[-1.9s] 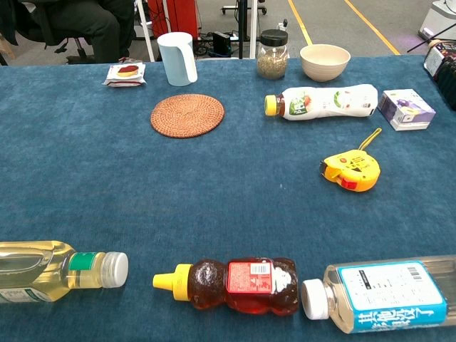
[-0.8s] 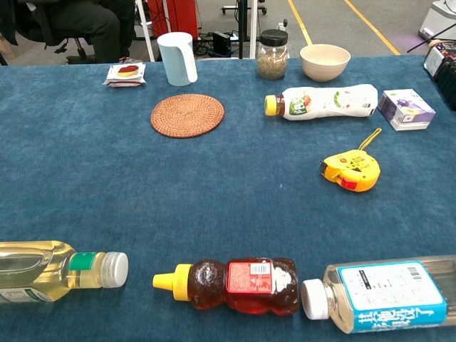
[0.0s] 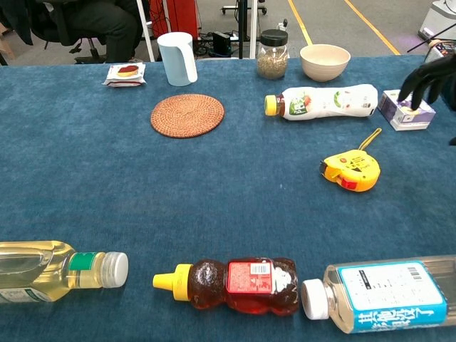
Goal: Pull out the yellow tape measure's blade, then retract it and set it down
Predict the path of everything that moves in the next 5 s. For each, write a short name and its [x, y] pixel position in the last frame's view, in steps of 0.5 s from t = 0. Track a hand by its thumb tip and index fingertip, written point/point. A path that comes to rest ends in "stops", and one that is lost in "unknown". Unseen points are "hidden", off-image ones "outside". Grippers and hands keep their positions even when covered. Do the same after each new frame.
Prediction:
yellow tape measure: [351, 170] [351, 170] [351, 170] [351, 170] [352, 169] [353, 168] [361, 158] [361, 138] [344, 134] [327, 135] [313, 136]
left robot hand: outside outside outside outside outside outside outside [62, 58]/[41, 72] [122, 62]/[101, 76] [188, 90]/[171, 87] [216, 91]/[198, 86]
right robot hand: [450, 143]/[400, 100] [408, 165]/[361, 130] [390, 177]/[339, 142] [382, 183]/[331, 148] [374, 187]/[330, 154] [372, 186]/[335, 152] [378, 176]/[345, 141] [380, 158]/[345, 120] [365, 156]/[325, 115] [348, 158]/[307, 115] [335, 160]/[294, 116]

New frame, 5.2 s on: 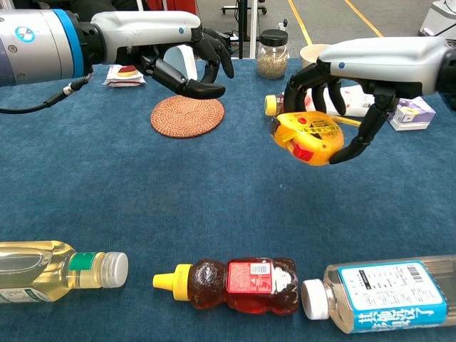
yellow tape measure: [309, 137] [297, 131] [290, 128] [284, 128] [277, 127] stops
left robot hand: [223, 90]/[205, 85] [221, 101]/[207, 93] [222, 107]/[216, 96] [230, 113]/[225, 97] [241, 113]/[235, 97] [243, 114]/[238, 100] [247, 117]/[241, 103] [249, 121]/[242, 106] [251, 119]/[243, 105] [254, 119]/[244, 104] [254, 115]/[245, 104]
right robot hand: [331, 161]/[290, 117] [318, 155]/[279, 109] [312, 151]/[274, 106] [305, 152]/[267, 105] [298, 152]/[261, 104] stops

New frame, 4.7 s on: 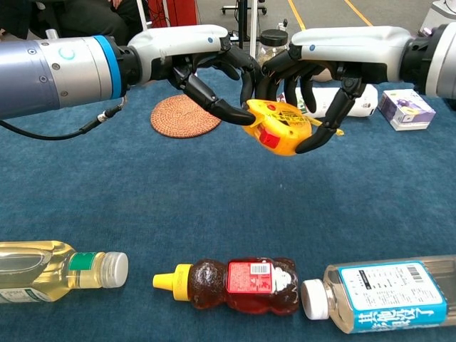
yellow tape measure: [276, 126] [276, 126] [277, 124] [278, 120] [282, 118] [290, 118] [305, 122] [326, 127] [345, 130] [353, 127] [351, 127]
left robot hand: [254, 119]/[244, 105] [254, 112]/[245, 104] [253, 107]/[243, 104] [251, 106]/[239, 103] [248, 105]/[236, 101] [238, 104]/[227, 98] [220, 105]/[211, 99] [184, 107]/[176, 101] [135, 109]/[128, 102] [85, 103]/[77, 96] [46, 98]/[36, 91]
right robot hand: [297, 150]/[261, 103] [297, 150]/[261, 103] [297, 148]/[262, 102] [299, 143]/[265, 98] [302, 140]/[269, 96] [311, 140]/[278, 97] [328, 143]/[294, 101] [351, 147]/[316, 106] [372, 149]/[337, 109] [380, 146]/[346, 106] [378, 147]/[345, 106]

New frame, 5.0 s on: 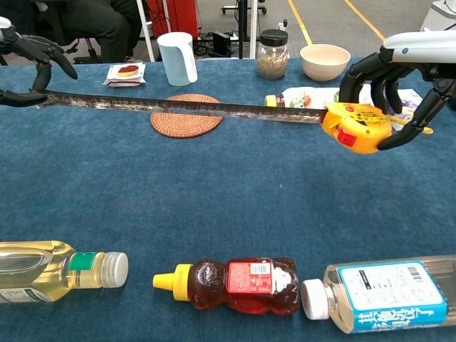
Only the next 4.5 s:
yellow tape measure: [351, 127] [351, 128] [343, 126] [328, 125] [329, 125] [343, 137] [344, 157] [345, 170] stops
left robot hand: [46, 98]/[36, 91] [44, 95]/[33, 88] [102, 100]/[92, 95] [172, 103]/[160, 97] [195, 124]/[211, 97] [138, 93]/[162, 54] [59, 82]/[61, 43] [12, 76]/[0, 36] outside outside
right robot hand: [378, 147]/[345, 106] [378, 148]/[344, 108] [368, 148]/[335, 105] [352, 146]/[320, 103] [352, 145]/[319, 103] [363, 156]/[331, 118] [366, 167]/[326, 118] [376, 153]/[339, 107] [388, 122]/[364, 89] outside

